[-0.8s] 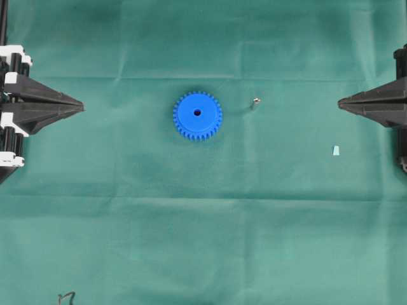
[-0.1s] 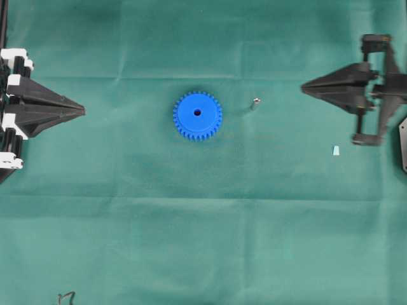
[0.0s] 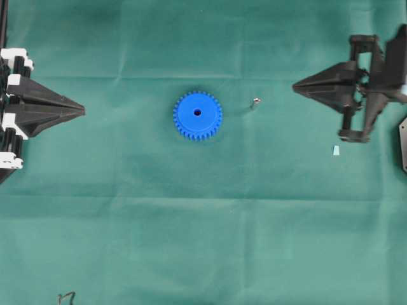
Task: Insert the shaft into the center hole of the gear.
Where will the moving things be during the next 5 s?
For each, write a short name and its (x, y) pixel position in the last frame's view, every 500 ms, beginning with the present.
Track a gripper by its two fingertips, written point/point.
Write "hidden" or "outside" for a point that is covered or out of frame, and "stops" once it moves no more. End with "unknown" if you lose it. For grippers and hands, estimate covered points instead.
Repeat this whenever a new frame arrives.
small metal shaft: (255, 104) (255, 104) (255, 104) (256, 100) (254, 99) (255, 97) (224, 100) (199, 105) (199, 109) (197, 108) (196, 107)
right gripper: (293, 86)/(293, 89) (261, 85)/(256, 114) (259, 84)/(253, 111) (255, 95)/(254, 102) (254, 93)/(252, 101) (254, 90)/(253, 98) (223, 93)/(222, 102) (198, 97)/(197, 106) (199, 103)/(197, 111) (197, 102)/(195, 111) (195, 101)/(193, 110)

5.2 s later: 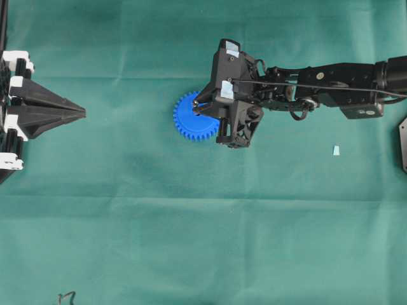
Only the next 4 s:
right gripper: (194, 100)/(193, 110) (195, 101)/(193, 110) (194, 104)/(193, 112) (193, 105)/(192, 116) (194, 103)/(192, 122) (198, 95)/(195, 124) (197, 76)/(193, 111) (224, 73)/(220, 109) (290, 66)/(289, 106)

